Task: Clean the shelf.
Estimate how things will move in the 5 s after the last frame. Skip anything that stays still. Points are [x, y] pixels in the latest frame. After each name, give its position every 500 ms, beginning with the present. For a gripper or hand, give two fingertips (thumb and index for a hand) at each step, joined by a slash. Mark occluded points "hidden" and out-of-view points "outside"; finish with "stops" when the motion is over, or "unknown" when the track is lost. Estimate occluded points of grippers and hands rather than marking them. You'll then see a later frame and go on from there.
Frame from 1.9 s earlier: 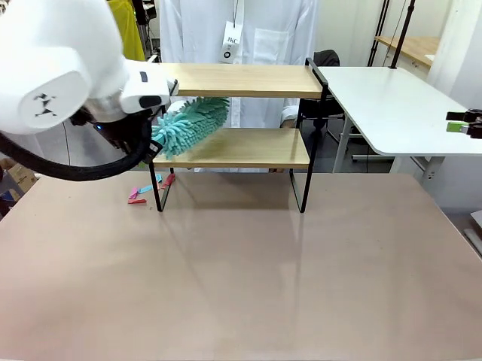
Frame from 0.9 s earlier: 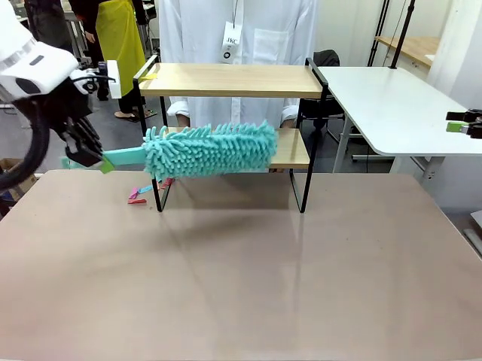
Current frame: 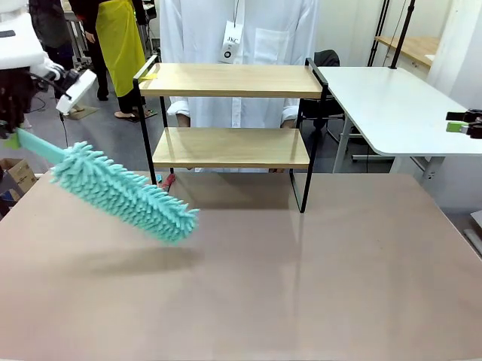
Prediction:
teal microfiber duster: [105, 184] [85, 191] [85, 192] [86, 193] [90, 192] [112, 188] [134, 183] [161, 188] [189, 192] [212, 196] [221, 193]
robot's left gripper: [11, 145]/[15, 141] outside outside outside outside outside/[1, 140] [42, 156]/[45, 152] [97, 186]/[99, 182] [121, 196]/[123, 192] [132, 195]/[134, 190] [150, 197]/[151, 193]
robot's right gripper: [447, 117]/[448, 126] [447, 117]/[448, 126] [447, 117]/[448, 126] [447, 117]/[448, 126] [447, 117]/[448, 126] [443, 112]/[445, 121] [395, 90]/[404, 94] [365, 106]/[380, 107] [353, 117]/[367, 122] [346, 121]/[359, 128] [324, 131]/[334, 142]

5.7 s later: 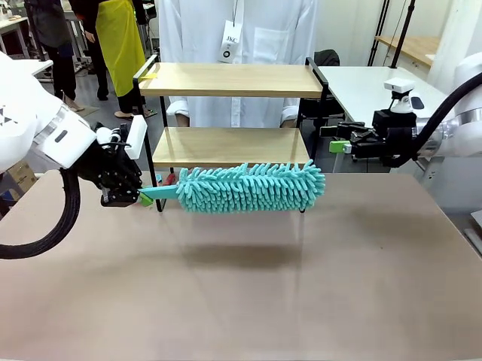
robot's right gripper: [320, 134]/[329, 146] [317, 144]/[325, 157] [315, 162]/[322, 174] [304, 171]/[313, 184] [295, 178]/[305, 192] [295, 177]/[305, 192] [312, 166]/[323, 179] [316, 171]/[329, 187] [304, 180]/[316, 199] [289, 178]/[300, 197] [276, 181]/[287, 200]

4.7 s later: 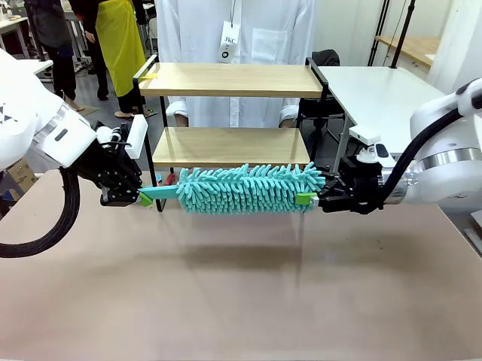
teal microfiber duster: [232, 190] [232, 190] [231, 190] [231, 190] [231, 192] [230, 193] [230, 193] [230, 180] [240, 132] [290, 26] [392, 9]
robot's left gripper: [149, 203]/[150, 198] [148, 203]/[150, 198] [148, 202]/[149, 198] [149, 203]/[150, 198] [143, 209]/[148, 187] [125, 191]/[132, 165] [64, 176]/[73, 147] [49, 177]/[58, 148] stops
robot's right gripper: [283, 179]/[293, 198] [275, 183]/[282, 197] [273, 183]/[278, 193] [275, 186]/[276, 189] [275, 188]/[277, 191] [275, 188]/[277, 191] [275, 188]/[277, 191] [275, 187]/[277, 190] [289, 130]/[291, 134] [337, 37]/[337, 40] [436, 12]/[431, 13]

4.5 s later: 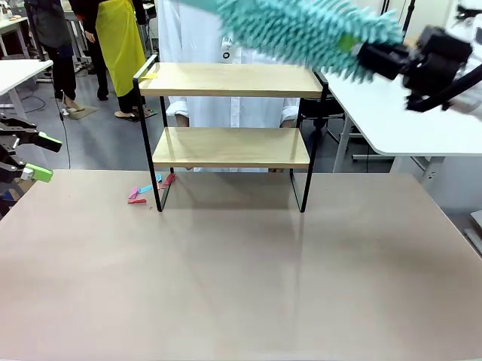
teal microfiber duster: [290, 26] [392, 9] [406, 41] [421, 73] [435, 105] stops
hand on the right: [275, 156]/[271, 171] [275, 156]/[271, 171] [275, 156]/[271, 171] [275, 156]/[271, 171] [275, 156]/[271, 171] [308, 154]/[299, 169] [341, 152]/[327, 167] [373, 137]/[359, 151] [403, 74]/[407, 81] [407, 75]/[404, 84] [411, 76]/[400, 88]
robot's right gripper: [337, 37]/[337, 40] [436, 12]/[431, 13] outside [465, 97]/[460, 97] [460, 115]/[455, 115] stops

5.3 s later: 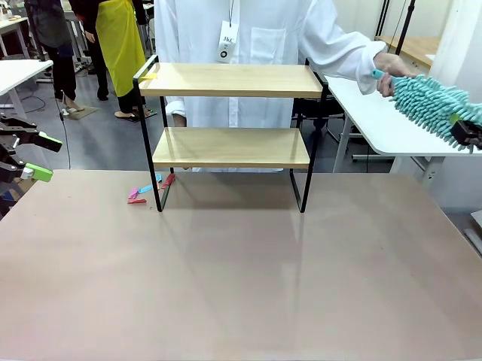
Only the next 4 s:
teal microfiber duster: [433, 108] [433, 109] [434, 110] [435, 111] [438, 110] [403, 120] [308, 156] hidden hidden
hand on the left: [188, 153]/[185, 168] [192, 153]/[189, 167] [196, 152]/[193, 166] [200, 151]/[198, 165] [204, 150]/[201, 164] [199, 151]/[197, 165] [193, 153]/[191, 168] stops
hand on the right: [413, 77]/[398, 89] [413, 78]/[397, 91] [413, 79]/[397, 92] [415, 81]/[398, 94] [419, 83]/[402, 96] [391, 99]/[376, 112] [313, 143]/[308, 150] outside outside
robot's right gripper: [467, 118]/[448, 118] [474, 113]/[452, 112] outside outside outside stops

